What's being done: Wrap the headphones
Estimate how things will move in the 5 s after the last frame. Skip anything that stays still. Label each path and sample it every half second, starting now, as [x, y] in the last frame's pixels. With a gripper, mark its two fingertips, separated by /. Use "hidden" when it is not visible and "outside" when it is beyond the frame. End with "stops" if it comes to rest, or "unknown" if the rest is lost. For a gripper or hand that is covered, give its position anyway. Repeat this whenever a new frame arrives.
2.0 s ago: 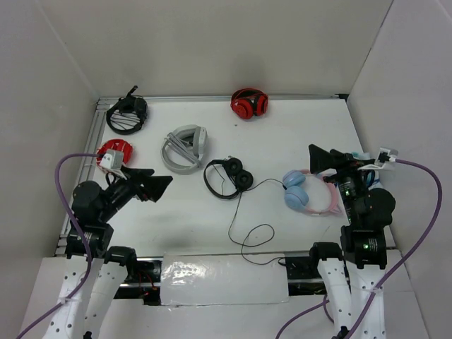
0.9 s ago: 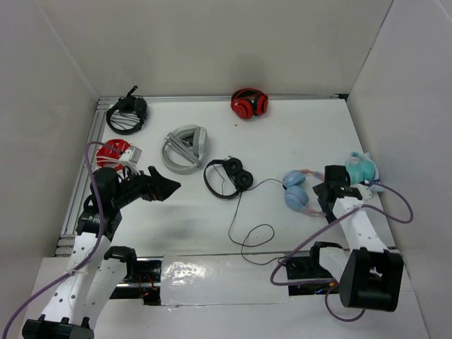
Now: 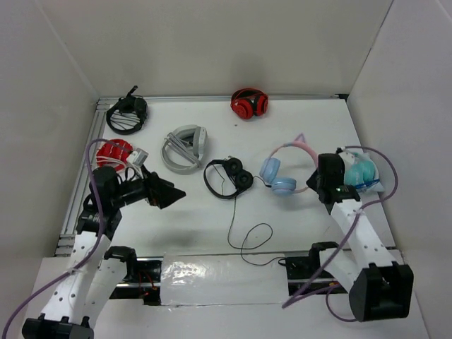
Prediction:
pink and blue cat-ear headphones: [290, 168] [247, 186] [237, 201] [233, 200] [227, 182] [225, 152] [208, 110] [206, 103] [203, 101] [205, 119] [214, 159]
robot's left gripper: [174, 184]/[185, 192] [193, 184]/[197, 198] [205, 177]/[212, 188] [215, 185]/[219, 189] [211, 167]/[216, 172] [207, 137]/[213, 142] [181, 110]/[189, 110] [174, 100]/[181, 101] [173, 100]/[180, 100] [181, 124]/[188, 122] [196, 151]/[201, 154]
robot's right gripper: [312, 179]/[314, 180] [256, 162]/[258, 161] [241, 173]/[242, 170] [234, 172]/[234, 169] [214, 155]/[232, 131] [283, 113]/[314, 102] [256, 169]/[279, 165] [234, 185]/[253, 174] [226, 181]/[229, 178] [225, 193]/[225, 193] [243, 168]/[243, 168]

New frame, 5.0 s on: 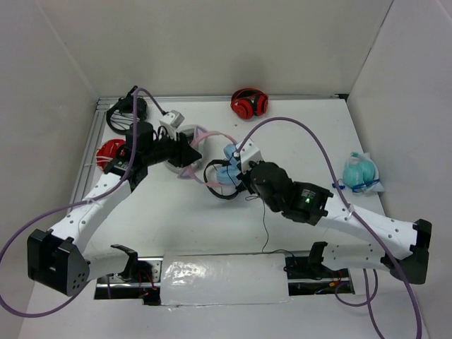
pink and blue cat-ear headphones: [214, 160] [225, 186] [231, 199] [230, 201] [233, 173] [231, 140] [222, 113] [215, 106] [206, 129] [211, 159] [216, 191]
robot's left gripper: [196, 151]/[201, 154] [210, 168]/[212, 176] [216, 180]/[215, 189] [217, 181]/[213, 190] [216, 149]/[215, 156] [207, 122]/[209, 126] [198, 101]/[201, 101] [188, 103]/[193, 99] [182, 125]/[188, 123] [195, 144]/[201, 146] [204, 169]/[207, 175]
robot's right gripper: [243, 168]/[243, 168] [252, 137]/[252, 137] [249, 134]/[249, 134] [227, 154]/[228, 148] [221, 172]/[224, 164] [217, 194]/[220, 186] [215, 218]/[217, 214] [207, 220]/[207, 220] [226, 192]/[226, 192] [242, 145]/[242, 145] [255, 129]/[258, 127]

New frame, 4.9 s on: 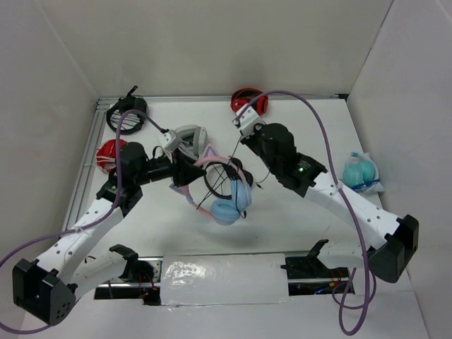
pink and blue cat-ear headphones: [216, 188] [215, 204] [214, 195] [212, 180] [213, 188] [214, 199] [219, 183] [218, 171] [219, 152] [212, 122] [204, 134]
robot's left gripper: [203, 166]/[207, 171] [208, 178]/[209, 185] [203, 165]/[204, 172] [196, 154]/[200, 160] [200, 163]/[203, 170] [204, 172]/[205, 179] [209, 150]/[209, 157] [203, 139]/[204, 146] [198, 127]/[201, 131] [184, 120]/[189, 117] [177, 132]/[183, 128]
robot's right gripper: [253, 130]/[255, 128] [237, 142]/[240, 139] [235, 144]/[235, 144] [277, 124]/[277, 124] [272, 107]/[272, 107] [248, 123]/[248, 123] [215, 155]/[217, 151] [212, 171]/[215, 166] [207, 183]/[207, 183] [197, 209]/[197, 209] [204, 217]/[204, 217]

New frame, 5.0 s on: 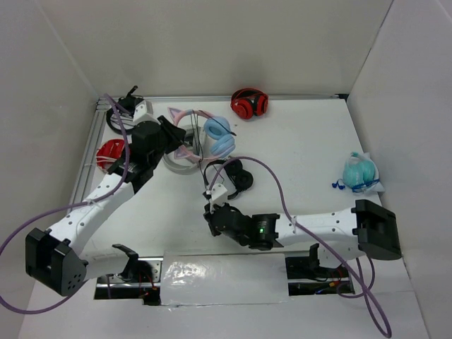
pink and blue cat-ear headphones: [203, 135] [207, 143] [211, 165] [215, 189] [216, 202] [213, 209] [209, 209] [210, 203] [227, 188] [264, 132] [285, 114]
robot's left gripper: [177, 133]/[183, 129] [186, 135]/[193, 134] [191, 159]/[197, 160] [199, 172]/[204, 175] [204, 182]/[208, 185] [199, 192]/[203, 194] [197, 193]/[201, 196] [197, 185]/[201, 187] [197, 152]/[211, 157] [182, 150]/[197, 151] [180, 163]/[194, 164]
robot's right gripper: [205, 216]/[205, 216] [216, 197]/[216, 197] [216, 169]/[216, 169] [230, 171]/[230, 171] [231, 183]/[232, 180] [225, 188]/[227, 183] [222, 190]/[224, 185] [223, 182]/[224, 181] [244, 171]/[245, 171] [284, 130]/[284, 130] [300, 117]/[301, 118]

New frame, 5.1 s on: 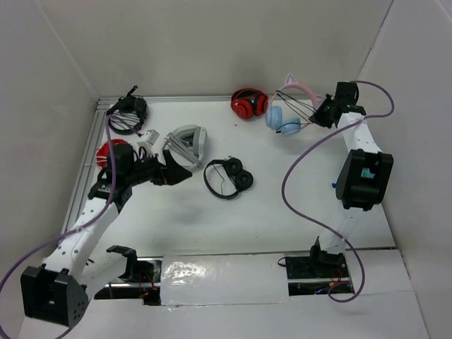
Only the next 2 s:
pink and blue cat-ear headphones: [291, 109] [299, 118] [300, 122] stops
robot's left gripper: [177, 171]/[191, 173] [171, 184]/[186, 185] [171, 187]/[186, 186] [166, 189]/[181, 188] [164, 194]/[181, 190]
robot's right gripper: [309, 119]/[310, 120] [315, 129]/[316, 130] [316, 125]/[323, 134] [312, 113]/[330, 129] [289, 156]/[309, 166]

